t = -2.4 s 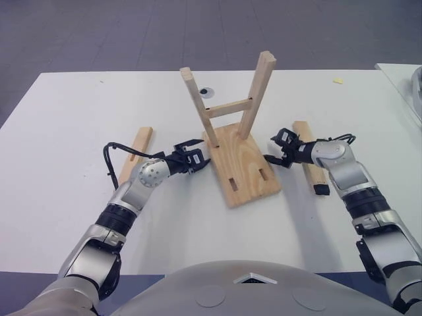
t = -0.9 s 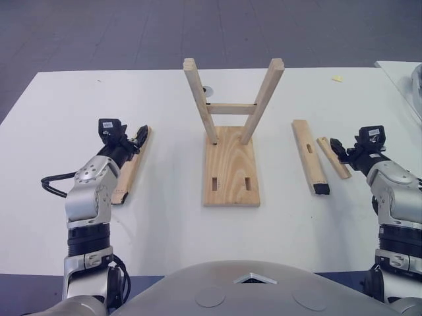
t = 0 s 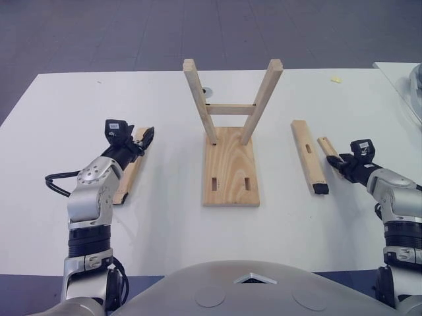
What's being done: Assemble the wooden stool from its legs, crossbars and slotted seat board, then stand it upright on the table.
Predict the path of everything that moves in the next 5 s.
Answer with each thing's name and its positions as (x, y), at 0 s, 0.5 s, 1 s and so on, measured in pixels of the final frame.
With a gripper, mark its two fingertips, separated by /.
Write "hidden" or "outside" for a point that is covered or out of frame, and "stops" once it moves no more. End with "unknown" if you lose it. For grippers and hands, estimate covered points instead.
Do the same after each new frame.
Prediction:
short wooden crossbar: (334, 157) (362, 67) (335, 3) (290, 4) (271, 9) (250, 5) (170, 63) (119, 126) (118, 141) stops
left gripper: (133, 125)/(154, 127) outside outside outside outside outside (109, 77)/(119, 77) (106, 103)/(114, 103) (105, 121)/(112, 121) stops
right gripper: (326, 157)/(340, 154) (354, 73)/(372, 71) (318, 7)/(342, 6) (271, 4)/(295, 0) (257, 10)/(278, 0) (248, 16)/(275, 0) (268, 31)/(299, 16) (288, 43)/(319, 31) (289, 47)/(320, 35) (287, 49)/(317, 36) (286, 50)/(316, 37)

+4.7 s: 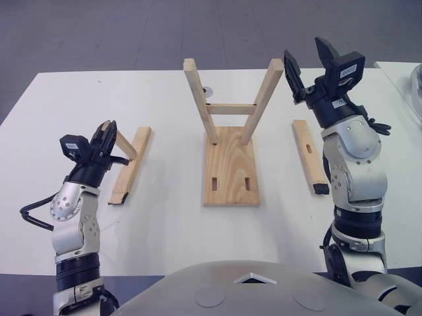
short wooden crossbar: (120, 140) (118, 142) (122, 141) (124, 145) (123, 142) (125, 142) (120, 141) (107, 83) hidden hidden hidden
slotted wooden leg with black tip: (131, 165) (131, 165) (133, 165) (133, 166) (135, 165) (135, 165) (132, 164) (129, 107) (158, 58) (208, 39) (258, 20)
left gripper: (107, 122)/(115, 121) (106, 123)/(114, 123) (110, 123)/(119, 122) (114, 128)/(122, 128) (123, 147)/(135, 148) (129, 152)/(147, 157) (130, 153)/(144, 157) (125, 101)/(139, 105) (158, 51)/(171, 54) (217, 25)/(227, 27) (276, 0)/(282, 0)

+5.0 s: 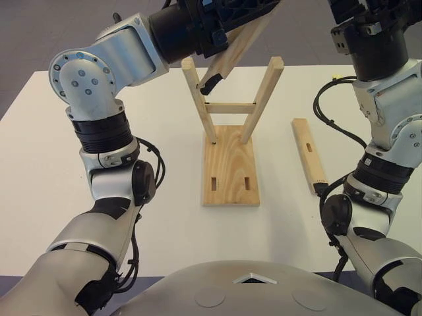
short wooden crossbar: hidden hidden hidden (253, 1) (258, 1) (262, 1) (228, 19) (207, 26) (203, 34) (195, 46) (191, 51)
slotted wooden leg with black tip: (258, 20) (262, 28) (265, 36) (271, 38) (280, 29) (289, 21) (269, 28) (259, 28) (252, 35) (240, 47) (234, 52)
left gripper: (276, 0)/(282, 0) (280, 4)/(287, 5) (284, 7)/(292, 11) (273, 17)/(284, 22) (241, 36)/(257, 44) (208, 55)/(229, 66) (162, 21)/(191, 25) (131, 5)/(165, 6) (130, 14)/(162, 16) (132, 19)/(164, 21) (133, 21)/(166, 23)
right gripper: outside outside outside outside outside outside outside outside outside (244, 0)/(265, 0) (230, 0)/(251, 0)

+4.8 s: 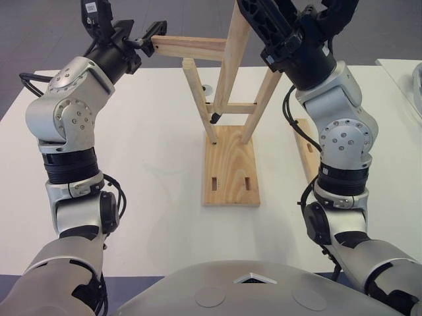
short wooden crossbar: (190, 48) (194, 55) (195, 50) (197, 45) (204, 38) (211, 31) (206, 68) (166, 168) (158, 188) stops
slotted wooden leg with black tip: (234, 49) (235, 56) (235, 50) (237, 45) (244, 41) (252, 37) (267, 35) (280, 56) (300, 23) (280, 24) (271, 29)
left gripper: (133, 20)/(166, 22) (134, 24)/(166, 25) (133, 23)/(166, 25) (127, 21)/(160, 23) (96, 14)/(132, 14) (64, 6)/(104, 5) (54, 7)/(94, 4) (69, 20)/(108, 13) (217, 7)/(237, 8) (258, 50)/(273, 56) (255, 67)/(268, 74)
right gripper: (236, 0)/(257, 0) (220, 0)/(243, 0) (223, 0)/(244, 0) (228, 0)/(248, 0) (241, 0)/(260, 0) (254, 0)/(272, 0) outside (290, 0)/(316, 1) outside outside outside

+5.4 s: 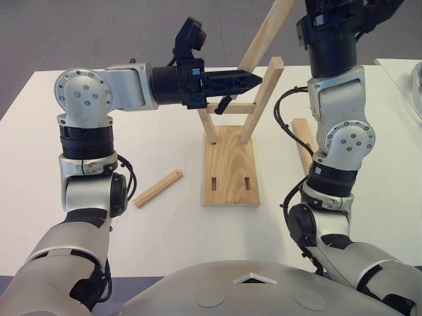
wooden stool seat with attached legs: (232, 144) (232, 144) (232, 144) (232, 144) (235, 142) (247, 136) (252, 134) stops
short wooden crossbar: (158, 188) (158, 188) (158, 188) (158, 188) (158, 188) (158, 188) (158, 188) (158, 187) (153, 151) (152, 24) (224, 22)
slotted wooden leg with black tip: (268, 32) (231, 21) hidden hidden (129, 158) (114, 152) stops
left gripper: (252, 74)/(262, 80) (228, 30)/(238, 35) outside outside (121, 151)/(141, 154) (102, 80)/(131, 92) (147, 137)/(163, 155) (155, 176)/(165, 193) (151, 145)/(158, 154) (145, 21)/(159, 31) (219, 13)/(233, 25)
right gripper: outside (249, 0)/(258, 0) (251, 7)/(262, 12) (261, 19)/(271, 25) (273, 37)/(285, 45) (291, 67)/(310, 85) (287, 71)/(306, 88) (289, 72)/(308, 88) (295, 62)/(314, 80) (312, 25)/(330, 46) outside

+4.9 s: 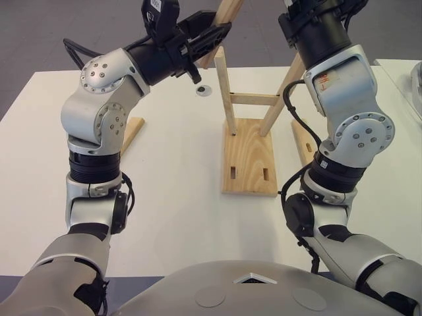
short wooden crossbar: (223, 21) (230, 25) (237, 28) (241, 30) hidden hidden hidden hidden hidden (234, 2) (229, 0)
left gripper: (218, 13)/(231, 24) (224, 16)/(238, 29) (231, 20)/(245, 34) (235, 22)/(249, 37) outside outside (194, 0)/(209, 0) (179, 0)/(200, 0) (181, 0)/(197, 0) (188, 0)/(199, 0) (186, 0)/(195, 0)
right gripper: outside outside outside (252, 0)/(270, 0) outside outside outside outside outside (265, 0)/(282, 0) (264, 0)/(281, 0)

